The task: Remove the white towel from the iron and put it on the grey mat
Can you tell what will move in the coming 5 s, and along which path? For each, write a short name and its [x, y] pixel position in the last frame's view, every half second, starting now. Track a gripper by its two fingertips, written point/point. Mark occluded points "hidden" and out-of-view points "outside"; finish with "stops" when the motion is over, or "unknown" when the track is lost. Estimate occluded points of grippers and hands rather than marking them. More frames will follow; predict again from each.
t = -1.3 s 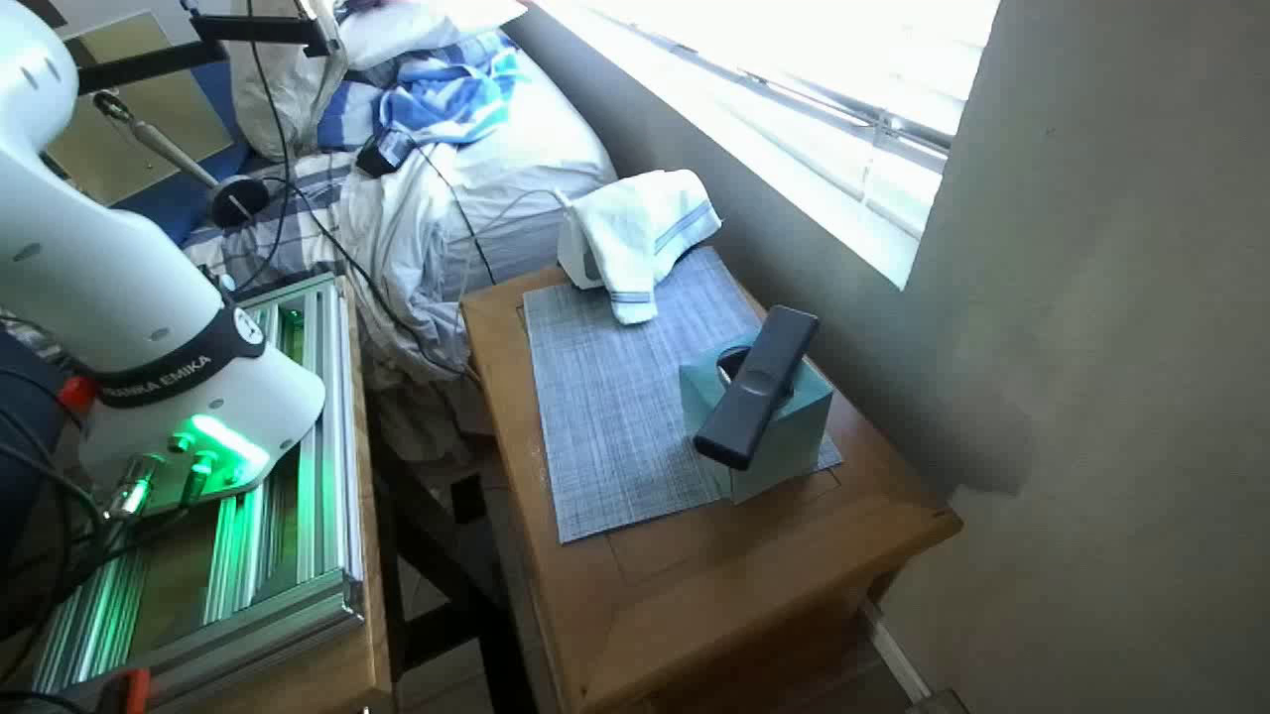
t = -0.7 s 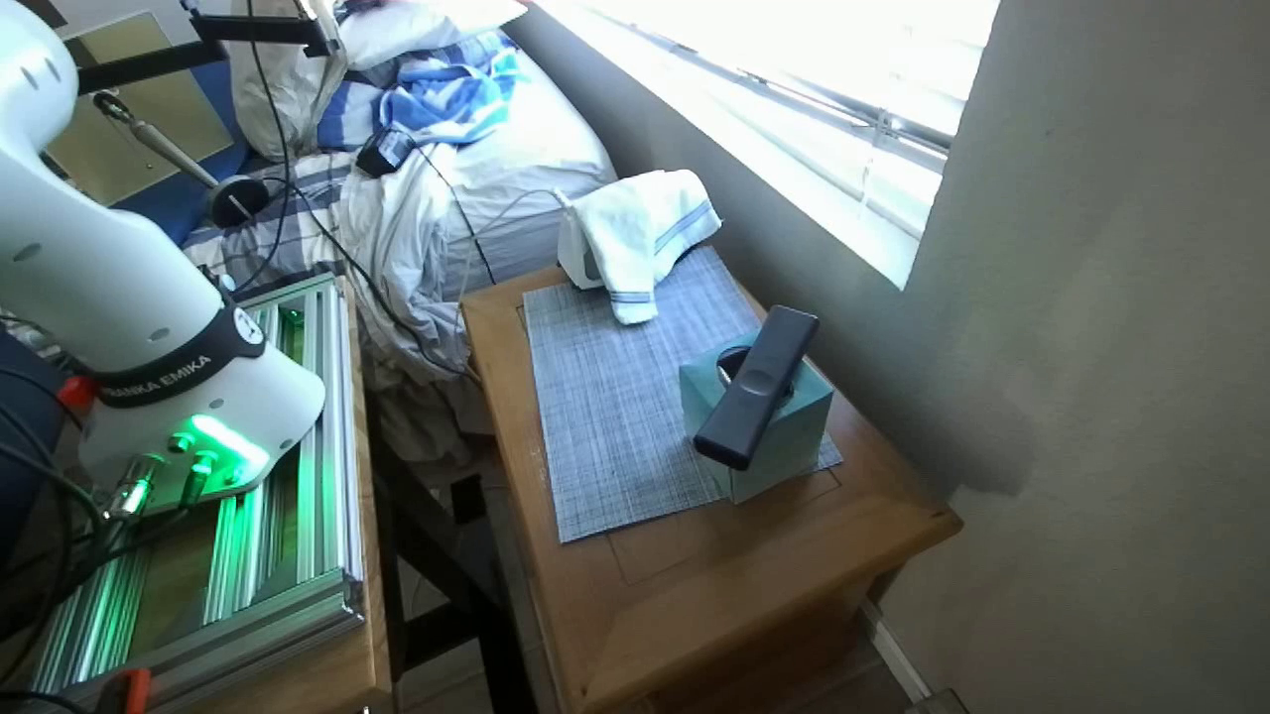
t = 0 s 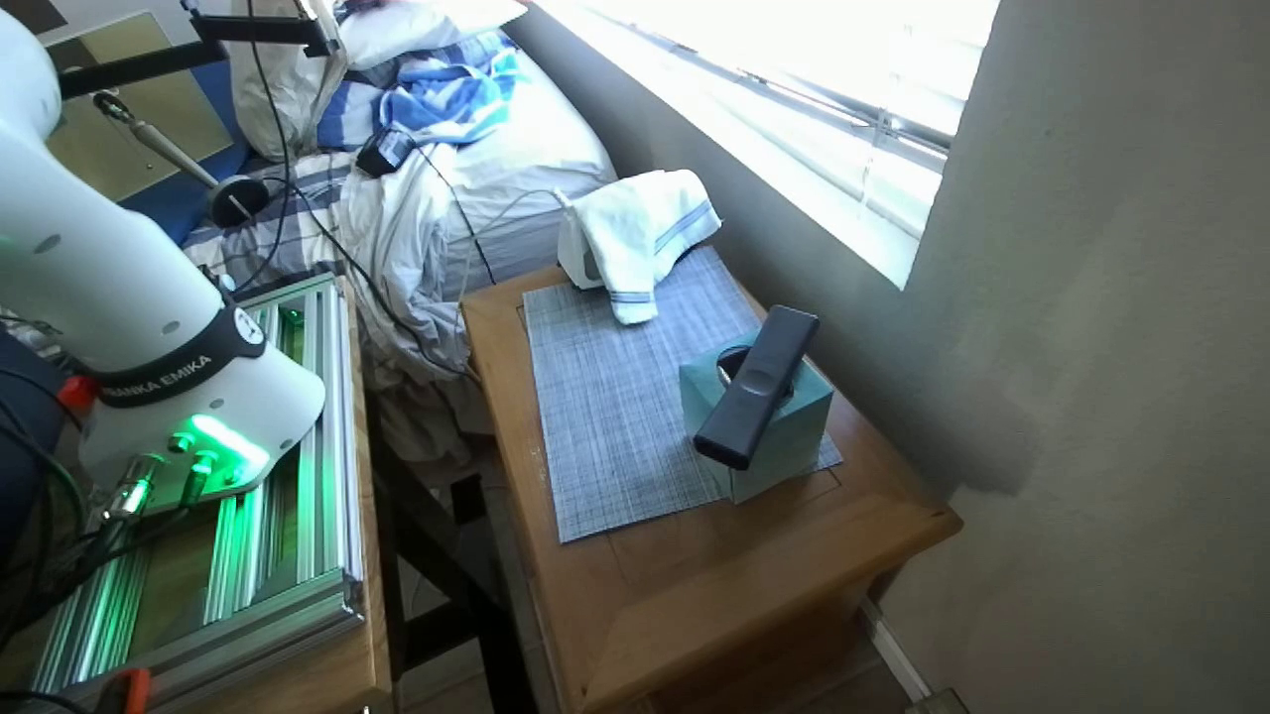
white towel with blue stripes: [641, 234] [641, 234] [641, 234] [641, 234] [641, 234] [641, 234] [641, 234] [643, 232] [642, 228] [631, 213] [611, 232]
gripper: outside [632, 33]/[589, 17] [638, 57]/[599, 32] [633, 147]/[600, 115] [636, 174]/[606, 141] [642, 199]/[615, 166] [644, 202]/[620, 173] [640, 200]/[628, 185] [636, 189]/[633, 186] [623, 172]/[620, 169] [607, 181]/[605, 178]

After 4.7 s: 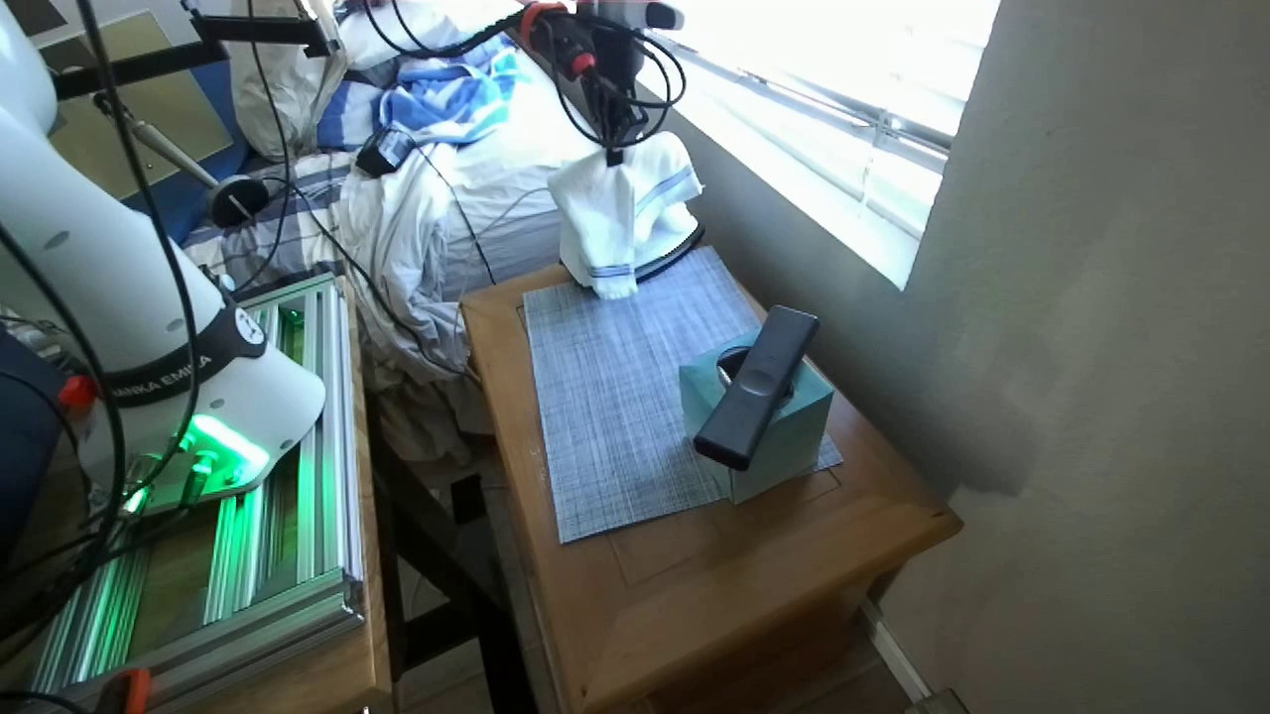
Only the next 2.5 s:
white towel with blue stripes: [625, 206] [605, 245] [610, 277] [618, 308] [636, 326] [683, 309]
gripper: [615, 164]/[612, 161] [599, 198]/[598, 196] [570, 231]/[570, 230] [584, 278]/[583, 276] [658, 273]/[657, 271] [677, 254]/[671, 239]

